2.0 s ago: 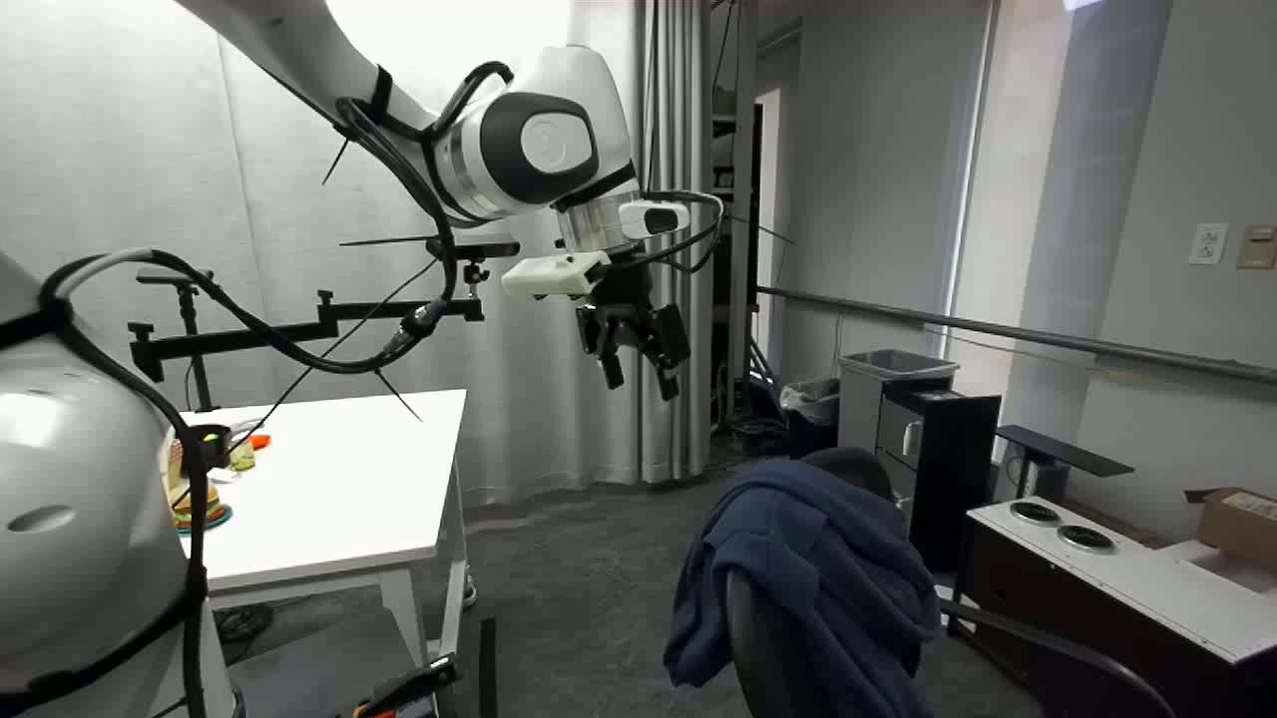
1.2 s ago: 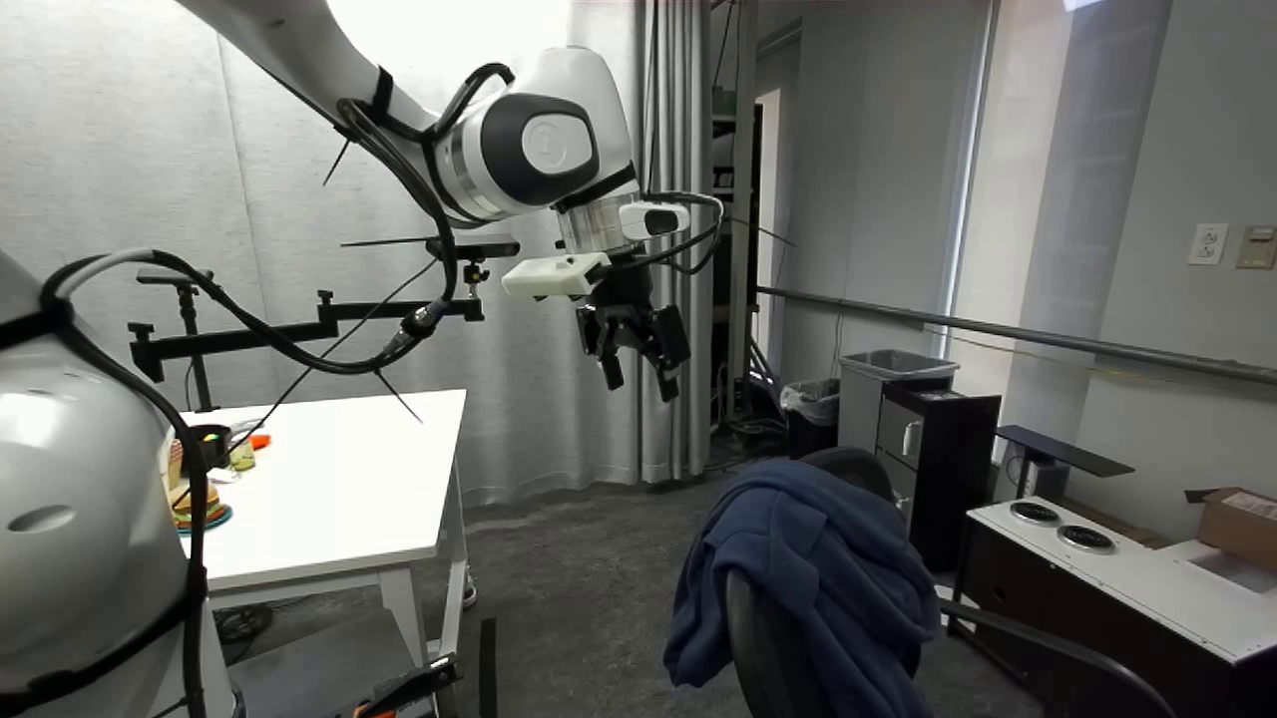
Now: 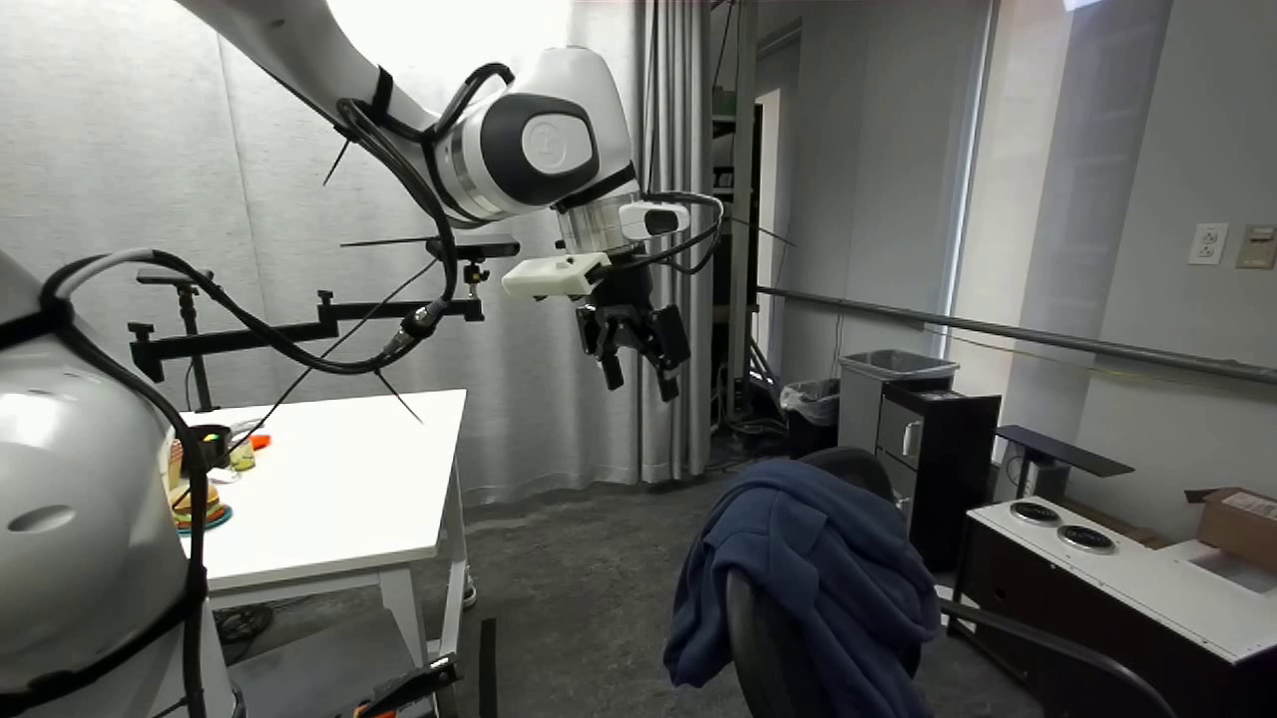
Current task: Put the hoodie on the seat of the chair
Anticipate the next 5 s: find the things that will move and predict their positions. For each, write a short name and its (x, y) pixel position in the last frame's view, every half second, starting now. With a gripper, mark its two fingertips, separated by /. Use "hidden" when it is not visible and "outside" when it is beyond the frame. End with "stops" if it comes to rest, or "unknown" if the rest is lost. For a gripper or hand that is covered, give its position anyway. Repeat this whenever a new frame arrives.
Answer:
gripper: (671, 396)/(620, 387) (671, 396)/(620, 387) (671, 396)/(620, 387) (683, 417)/(630, 407) (724, 454)/(666, 447) (800, 482)/(736, 476) (828, 498)/(762, 491) (833, 520)/(768, 510) (842, 519)/(777, 511) (833, 519)/(788, 513) (809, 509)/(800, 508)

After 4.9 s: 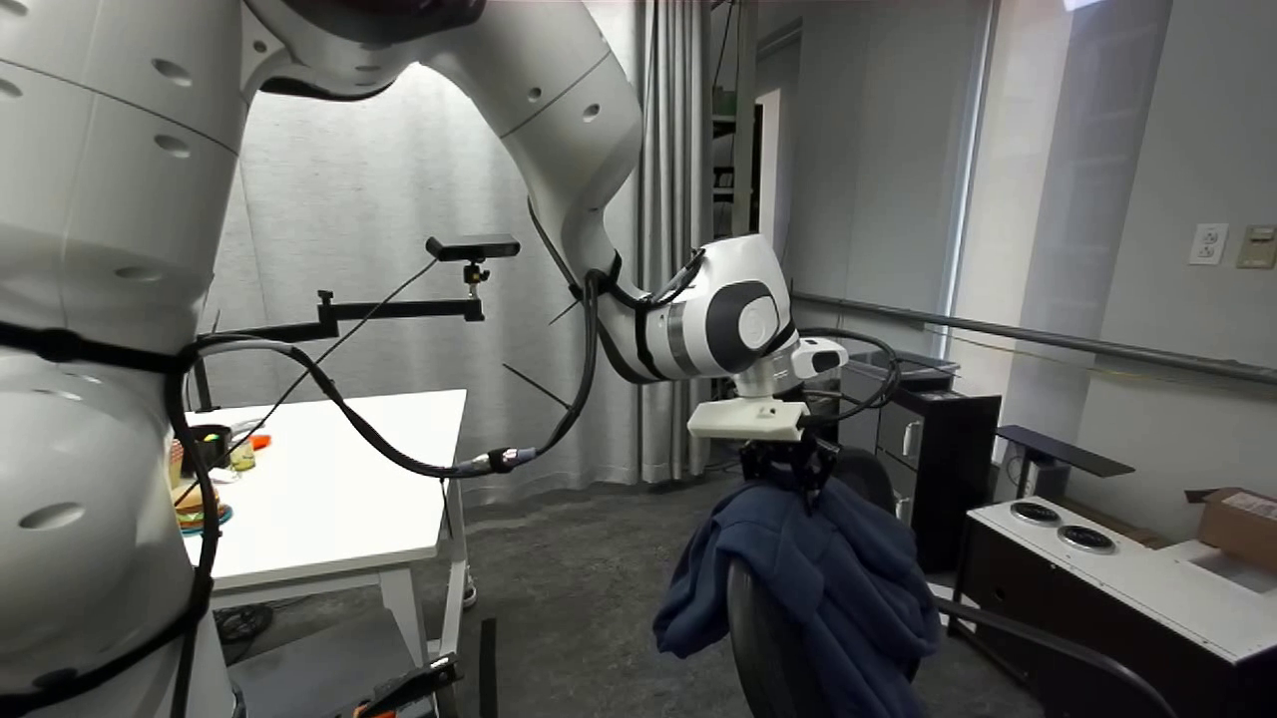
gripper: (812, 510)/(800, 509) (802, 505)/(802, 505) (778, 468)/(778, 468) (725, 431)/(725, 431) (708, 454)/(708, 454) (690, 490)/(690, 490) (702, 506)/(683, 505) (717, 508)/(663, 507) (780, 480)/(718, 477) (846, 492)/(782, 487) (854, 504)/(795, 498)

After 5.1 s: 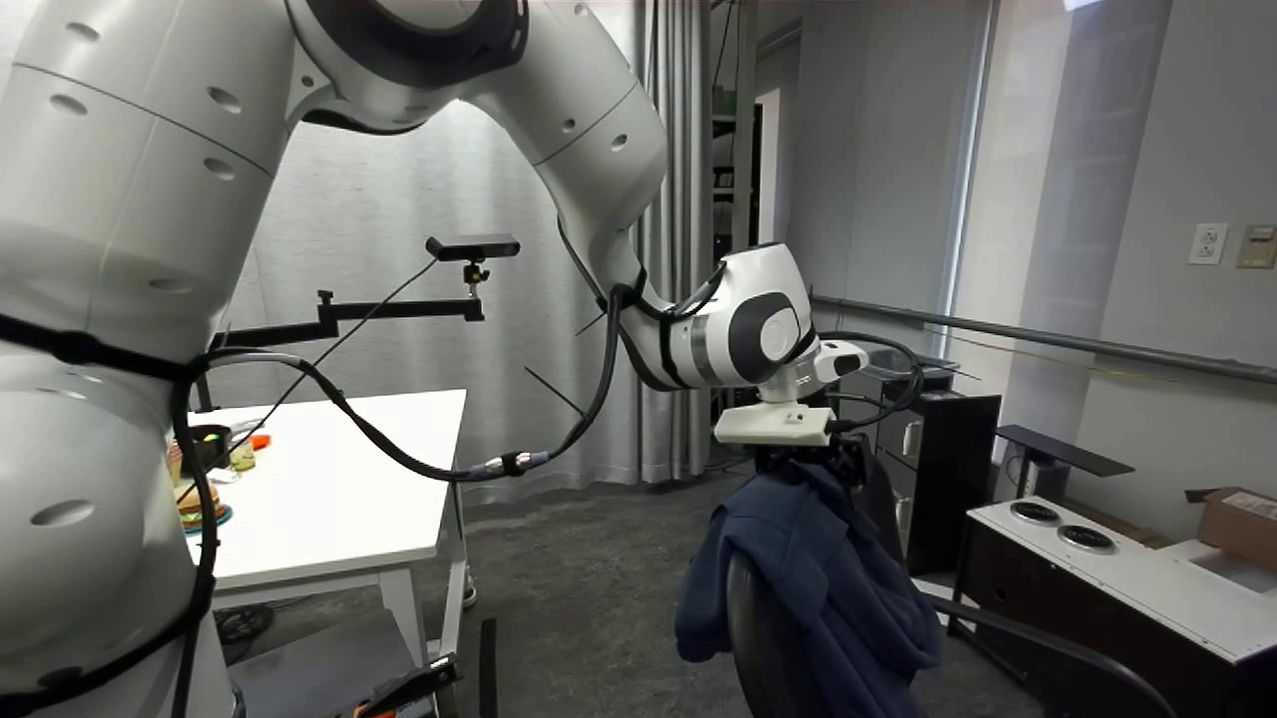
gripper: (852, 505)/(803, 500) (827, 497)/(813, 495) (814, 493)/(814, 493) (798, 486)/(798, 486) (724, 459)/(724, 459) (681, 472)/(681, 472) (695, 512)/(666, 510) (716, 515)/(654, 509) (738, 465)/(677, 457) (821, 450)/(754, 440) (890, 503)/(817, 485)

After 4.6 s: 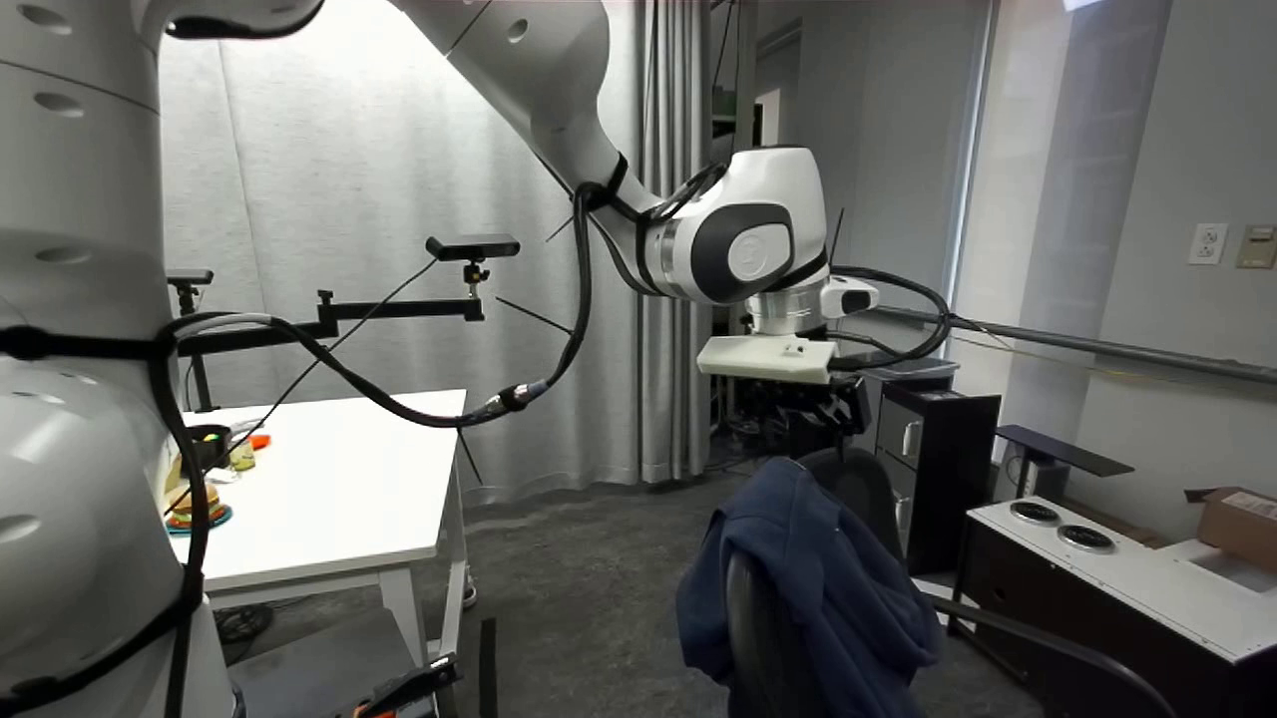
gripper: (839, 457)/(771, 446) (894, 515)/(820, 495) (915, 577)/(844, 549) (928, 582)/(858, 555) (949, 585)/(879, 559) (911, 594)/(845, 569) (892, 577)/(827, 555) (888, 581)/(823, 557) (931, 592)/(870, 563) (930, 594)/(883, 567) (883, 600)/(841, 575)

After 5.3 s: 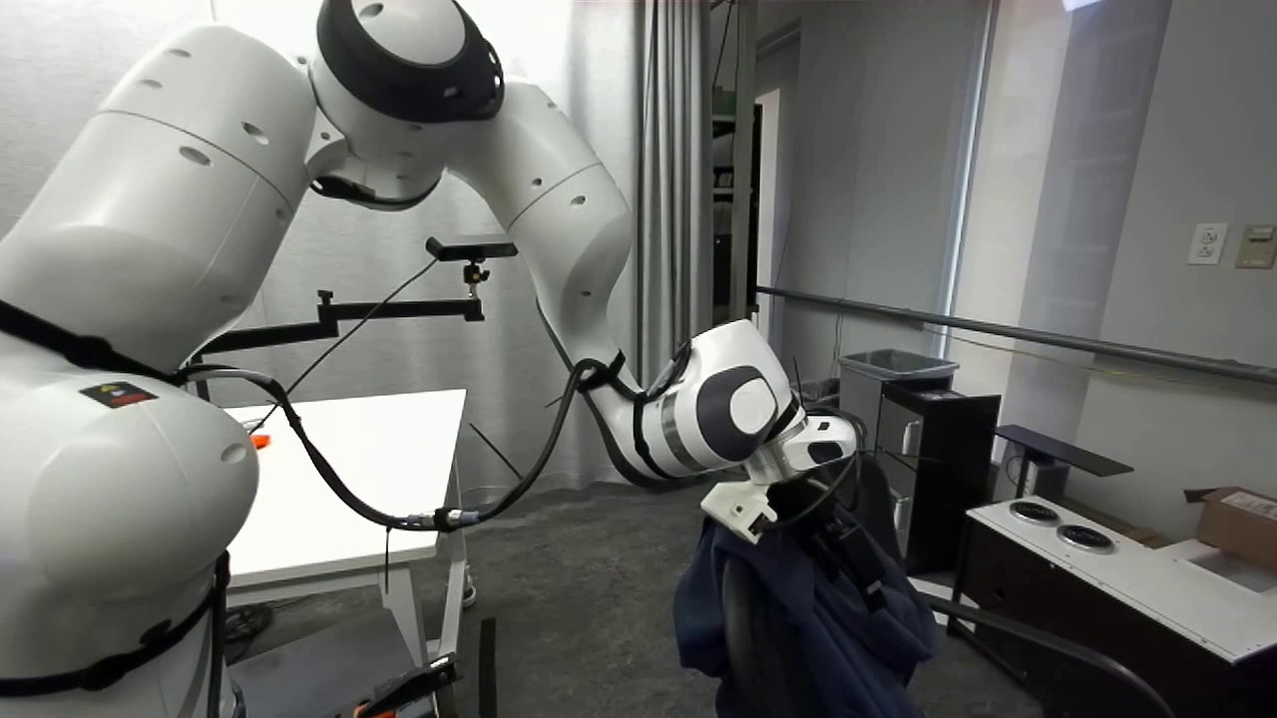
gripper: (875, 604)/(831, 578) (860, 603)/(822, 579) (866, 614)/(809, 577) (866, 617)/(809, 578) (867, 613)/(808, 575) (878, 616)/(819, 579) (895, 612)/(834, 579) (902, 595)/(843, 567) (902, 596)/(842, 568) (904, 593)/(845, 566) (901, 547)/(844, 525)

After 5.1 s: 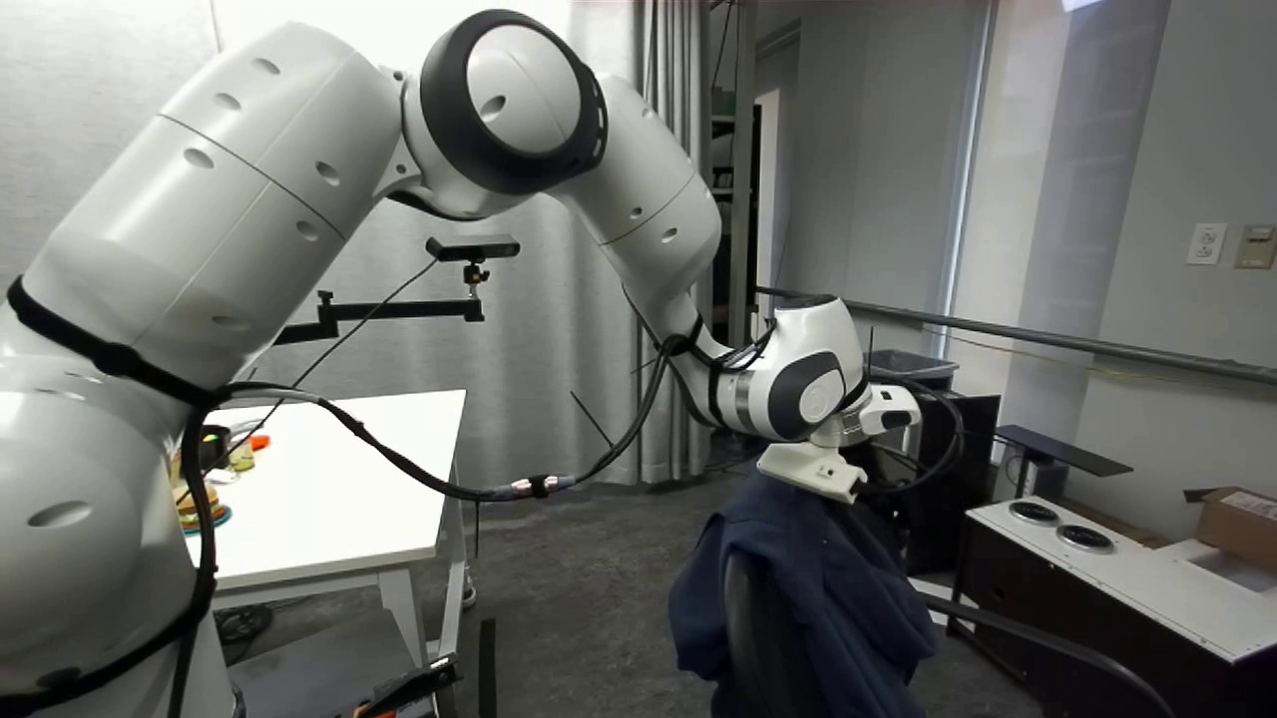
dark blue hoodie: (804, 600) (802, 601) (801, 604) (796, 608) (790, 615) (788, 620) (788, 624) (788, 627) (795, 616) (808, 592) (821, 569)
gripper: (900, 542)/(844, 521) (895, 555)/(840, 531) (881, 572)/(829, 545) (866, 576)/(813, 549) (855, 590)/(806, 559) (848, 607)/(803, 572) (839, 623)/(804, 590) (824, 619)/(812, 607) (831, 608)/(825, 603) (874, 557)/(867, 553) (914, 465)/(905, 463)

